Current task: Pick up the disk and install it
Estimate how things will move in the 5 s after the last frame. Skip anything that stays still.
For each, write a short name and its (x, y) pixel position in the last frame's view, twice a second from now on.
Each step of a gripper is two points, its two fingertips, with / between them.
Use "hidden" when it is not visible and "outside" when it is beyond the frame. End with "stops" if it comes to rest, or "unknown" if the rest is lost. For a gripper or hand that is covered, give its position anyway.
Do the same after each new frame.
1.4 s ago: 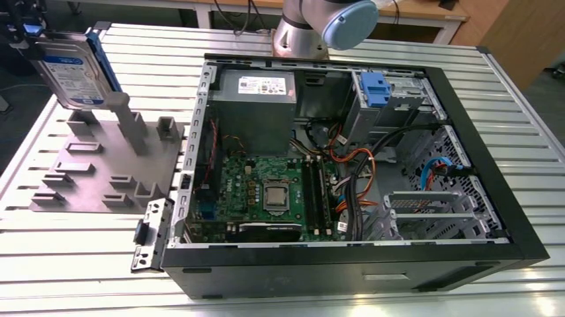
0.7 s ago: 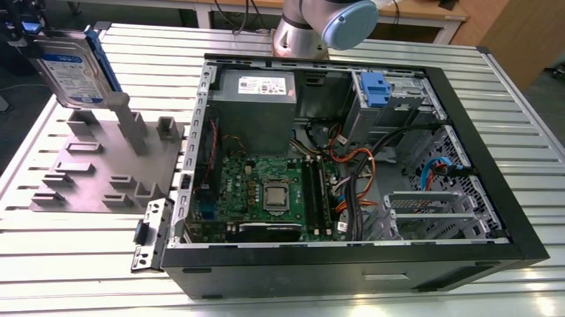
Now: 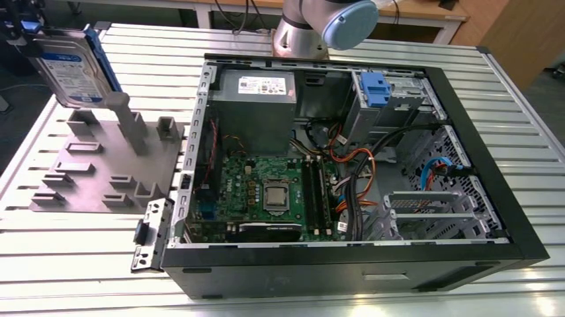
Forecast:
hard disk in blue caddy: (75, 69) (75, 68) (74, 66) (73, 64) (72, 62) (71, 61) (71, 59) stops
gripper: (48, 47)/(39, 57) (47, 46)/(39, 57) (47, 45)/(38, 56) (46, 43)/(37, 54) (44, 40)/(35, 51) (42, 38)/(33, 48) (42, 36)/(32, 47) stops

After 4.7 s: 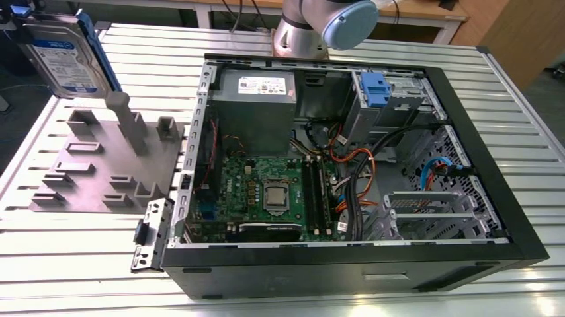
hard disk in blue caddy: (69, 56) (68, 56) (68, 55) (67, 54) (66, 52) (66, 51) (65, 49) (64, 47) stops
gripper: (40, 33)/(30, 44) (39, 32)/(30, 43) (39, 32)/(29, 42) (38, 31)/(28, 42) (37, 30)/(28, 41) (36, 27)/(26, 38) (34, 25)/(24, 36) (33, 23)/(23, 33) stops

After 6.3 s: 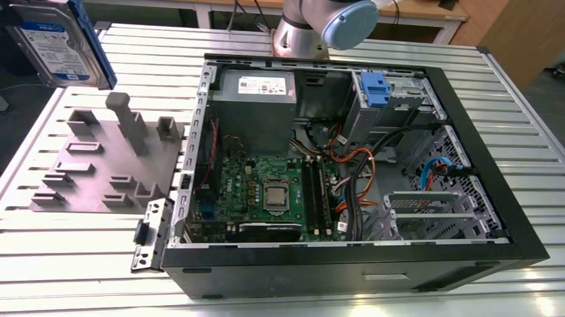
hard disk in blue caddy: (61, 41) (59, 37) (56, 33) (56, 33) (56, 33) (56, 33) (55, 32) (55, 31) (53, 28) (52, 26) (49, 22)
gripper: (29, 16)/(18, 27) (25, 10)/(14, 21) (22, 5)/(11, 16) (22, 5)/(11, 16) (21, 5)/(11, 16) (21, 5)/(10, 16) (21, 5)/(10, 16) (20, 4)/(9, 14) (19, 2)/(8, 12) outside/(5, 9) outside/(2, 3)

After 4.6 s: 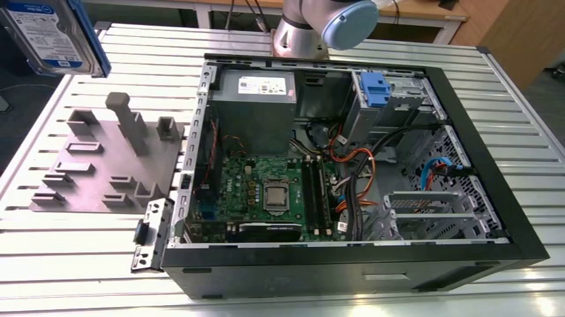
hard disk in blue caddy: (51, 26) (49, 21) (46, 16) (44, 11) (42, 6) (39, 3) stops
gripper: outside/(5, 8) outside/(1, 2) outside outside outside outside stops

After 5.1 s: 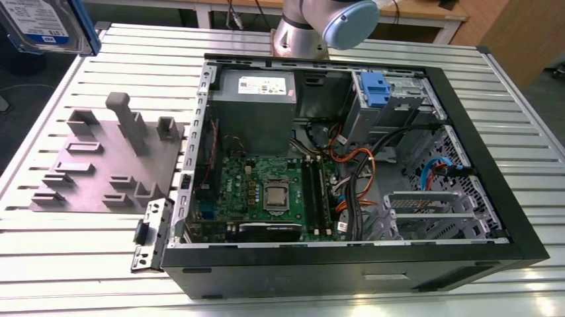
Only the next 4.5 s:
hard disk in blue caddy: (39, 2) (41, 2) (42, 2) (43, 2) (43, 2) (44, 2) (46, 2) (48, 2) stops

